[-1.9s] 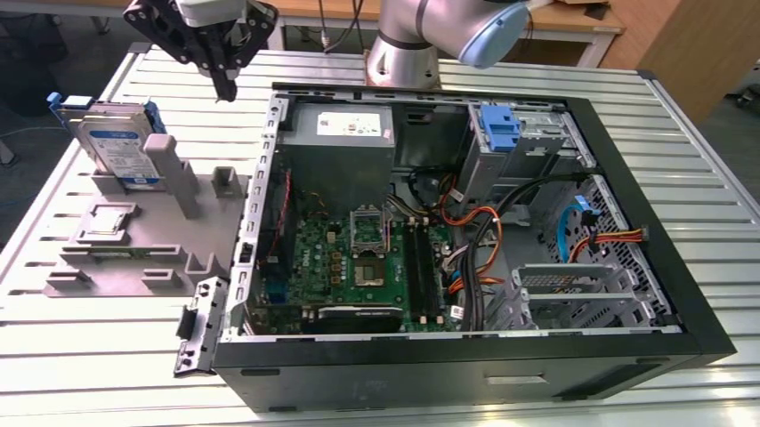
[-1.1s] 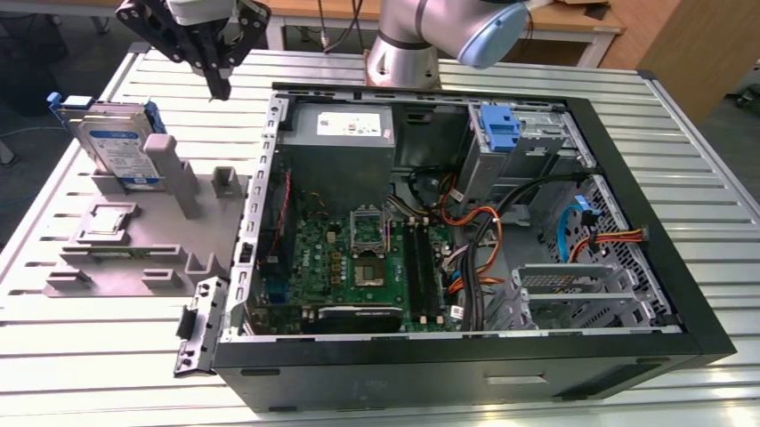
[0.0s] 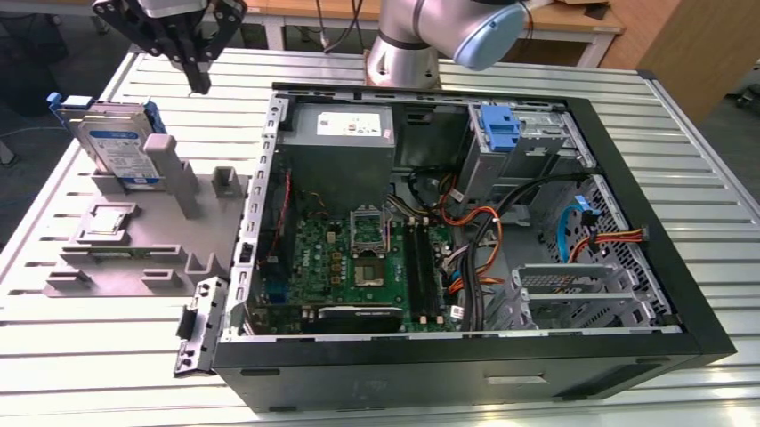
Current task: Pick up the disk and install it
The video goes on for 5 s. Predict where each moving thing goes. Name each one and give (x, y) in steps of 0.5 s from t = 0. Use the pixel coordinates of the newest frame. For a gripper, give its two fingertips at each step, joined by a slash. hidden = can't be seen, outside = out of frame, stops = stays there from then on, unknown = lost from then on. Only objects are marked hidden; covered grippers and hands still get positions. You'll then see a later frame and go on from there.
black robot gripper: (197, 93)/(204, 94) (179, 91)/(186, 92) (162, 90)/(169, 91) (144, 89)/(151, 90) (131, 87)/(137, 88) (118, 86)/(124, 86) (105, 84)/(111, 84) (92, 82)/(98, 82) (83, 81)/(89, 81) (73, 81)/(79, 80) (59, 81)/(65, 80)

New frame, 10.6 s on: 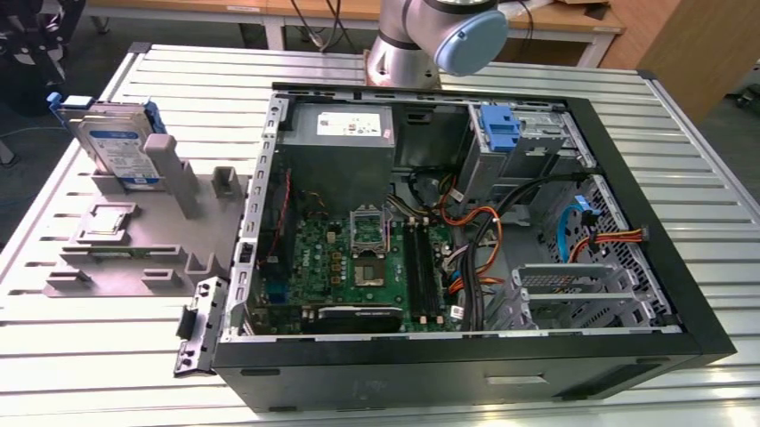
black robot gripper: (56, 84)/(61, 82) (56, 84)/(61, 82) (56, 85)/(61, 82) (57, 85)/(62, 83) (58, 87)/(63, 84) (59, 89)/(63, 85) (59, 90)/(64, 87) (58, 93)/(68, 88) (54, 100)/(77, 84) (53, 106)/(84, 83) (56, 111)/(85, 86)

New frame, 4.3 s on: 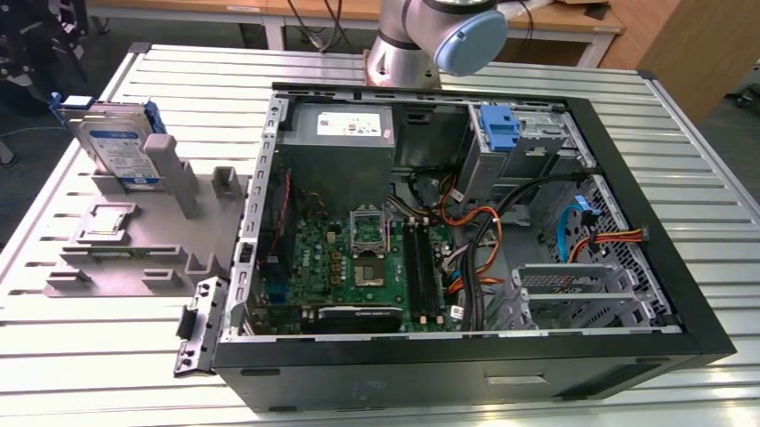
black robot gripper: (51, 104)/(83, 82) (55, 109)/(85, 85) (58, 113)/(85, 88) (59, 117)/(84, 89) (60, 120)/(82, 89) (61, 122)/(80, 90) (63, 123)/(81, 92) (66, 124)/(83, 94) (69, 125)/(86, 96) (72, 127)/(88, 99) (75, 130)/(90, 101)

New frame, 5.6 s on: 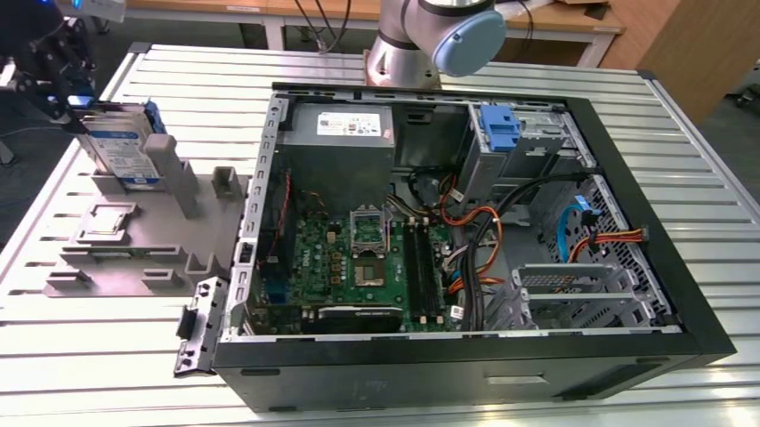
black robot gripper: (78, 134)/(93, 103) (80, 134)/(94, 104) (82, 134)/(95, 104) (84, 135)/(96, 106) (86, 137)/(97, 108) (87, 138)/(97, 111) (88, 138)/(96, 114) (88, 138)/(96, 118) stops

